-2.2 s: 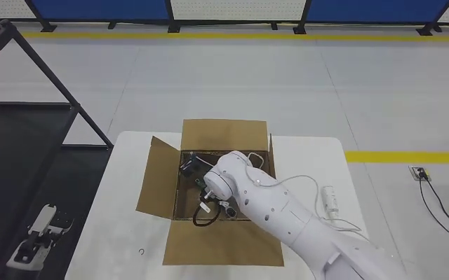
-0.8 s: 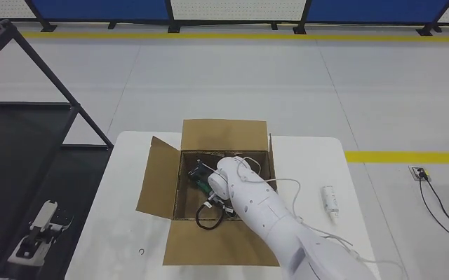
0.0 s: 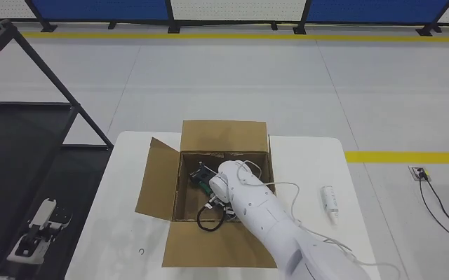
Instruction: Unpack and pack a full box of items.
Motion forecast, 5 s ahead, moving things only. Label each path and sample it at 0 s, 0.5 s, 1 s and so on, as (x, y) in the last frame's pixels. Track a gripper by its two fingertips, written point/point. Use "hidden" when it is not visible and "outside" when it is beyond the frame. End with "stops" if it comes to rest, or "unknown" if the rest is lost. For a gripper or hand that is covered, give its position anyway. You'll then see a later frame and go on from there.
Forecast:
green-handled ratchet wrench: (216, 199) (216, 191) (214, 185) (212, 181) (214, 182) (228, 161) (256, 170) (286, 189) (311, 205) stops
robot's left gripper: (60, 209)/(49, 201) (63, 207)/(53, 199) (72, 204)/(63, 196) (75, 203)/(66, 196) (78, 203)/(72, 196) (90, 202)/(86, 196) (105, 199)/(105, 194) (107, 197)/(107, 192) (108, 199)/(109, 195) stops
robot's right gripper: (215, 202)/(217, 201) (215, 193)/(216, 191) (213, 186)/(214, 185) (211, 181)/(212, 180) (210, 184)/(212, 182) (222, 167)/(224, 165) (278, 167)/(281, 166) (305, 195)/(307, 195) (306, 208)/(308, 208) stops

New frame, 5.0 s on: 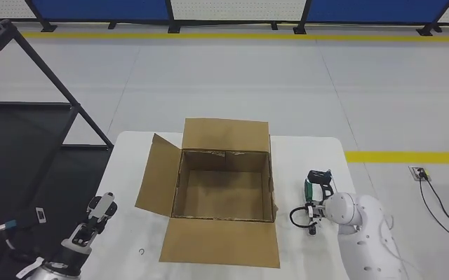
robot's left gripper: (106, 200)/(109, 195) (106, 200)/(108, 196) (101, 200)/(102, 197) (59, 202)/(47, 195) (51, 205)/(37, 198) (52, 205)/(39, 198) (63, 203)/(52, 196) (81, 201)/(75, 195) (83, 203)/(77, 197) (87, 202)/(83, 197) (85, 203)/(81, 197)
robot's right gripper: (307, 208)/(309, 209) (301, 206)/(316, 208) (291, 193)/(311, 193) (278, 185)/(286, 185) (267, 180)/(271, 180) (262, 180)/(268, 179) (282, 193)/(308, 192) (281, 196)/(318, 197) (290, 202)/(326, 202) (300, 207)/(316, 207) (303, 209)/(313, 209)

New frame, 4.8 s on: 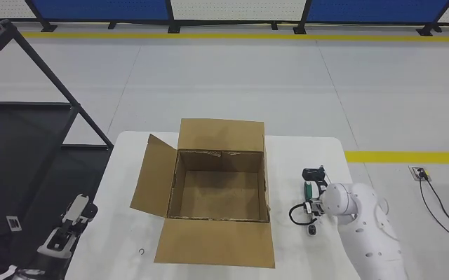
green-handled ratchet wrench: (310, 208) (309, 205) (323, 167) (262, 142) (249, 156) (235, 169) (222, 183) (223, 190) (225, 195) stops
robot's left gripper: (86, 203)/(82, 197) (83, 203)/(78, 197) (79, 203)/(70, 198) (46, 213)/(25, 208) (30, 220)/(3, 216) (36, 218)/(11, 212) (38, 216)/(12, 210) (37, 216)/(12, 210) (35, 216)/(10, 210) (37, 216)/(13, 210) (47, 213)/(26, 207)
robot's right gripper: (301, 208)/(315, 208) (306, 206)/(309, 206) (318, 169)/(321, 168) (258, 147)/(262, 144) (213, 163)/(215, 160) (224, 179)/(226, 176) (224, 185)/(226, 182) (222, 192)/(223, 189) (222, 199)/(227, 190) (215, 191)/(223, 179) (202, 177)/(211, 164)

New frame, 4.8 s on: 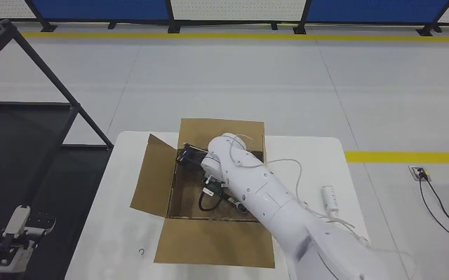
small white bottle: (330, 203) (330, 203) hidden (330, 203) (330, 203) (331, 202) (313, 184) (276, 164) (229, 174) hidden hidden
robot's left gripper: (43, 214)/(21, 208) (52, 212)/(32, 206) (58, 213)/(42, 206) (71, 209)/(59, 203) (85, 207)/(79, 202) (84, 208)/(79, 203) (80, 208)/(73, 203) (75, 214)/(63, 209) (65, 217)/(48, 212) stops
robot's right gripper: (207, 183)/(215, 170) (201, 179)/(213, 163) (242, 169)/(274, 148) (312, 173)/(359, 170) (322, 198)/(357, 202) (324, 202)/(341, 204) (317, 181)/(326, 180) (264, 165)/(274, 158) (205, 173)/(213, 164) (206, 182)/(212, 174) (220, 186)/(225, 179)

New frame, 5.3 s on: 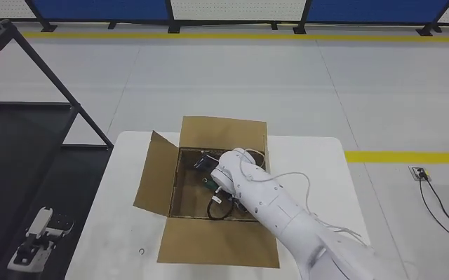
robot's left gripper: (63, 216)/(45, 210) (64, 215)/(48, 209) (66, 215)/(50, 210) (78, 211)/(65, 208) (88, 210)/(81, 207) (116, 199)/(121, 195) (145, 200)/(156, 198) (178, 207)/(195, 207) (189, 205)/(209, 201) stops
robot's right gripper: (223, 189)/(229, 182) (218, 188)/(229, 175) (209, 180)/(221, 167) (203, 185)/(232, 157) (209, 195)/(247, 159) (234, 177)/(270, 151) (251, 168)/(278, 159) (236, 178)/(255, 168) (227, 183)/(245, 174) (223, 185)/(243, 177) (226, 178)/(246, 169)

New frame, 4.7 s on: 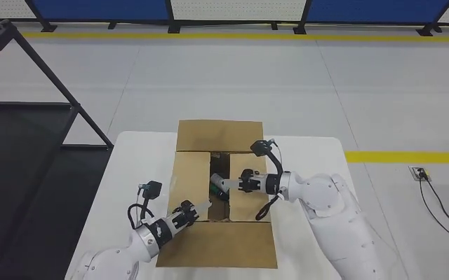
robot's left gripper: (190, 207)/(210, 201) (184, 199)/(201, 197) (143, 195)/(150, 197) (148, 196)/(154, 194) (141, 227)/(144, 229) (146, 258)/(153, 265) (158, 261)/(163, 271) (163, 238)/(159, 245) (159, 209)/(154, 207) (166, 199)/(171, 194) (169, 192)/(180, 185)
robot's right gripper: (223, 184)/(243, 176) (232, 171)/(251, 162) (237, 164)/(255, 157) (253, 142)/(266, 141) (254, 134)/(269, 135) (251, 135)/(263, 136) (252, 132)/(257, 131) (248, 136)/(252, 130) (247, 142)/(248, 137) (243, 146)/(247, 145) (252, 129)/(250, 150)

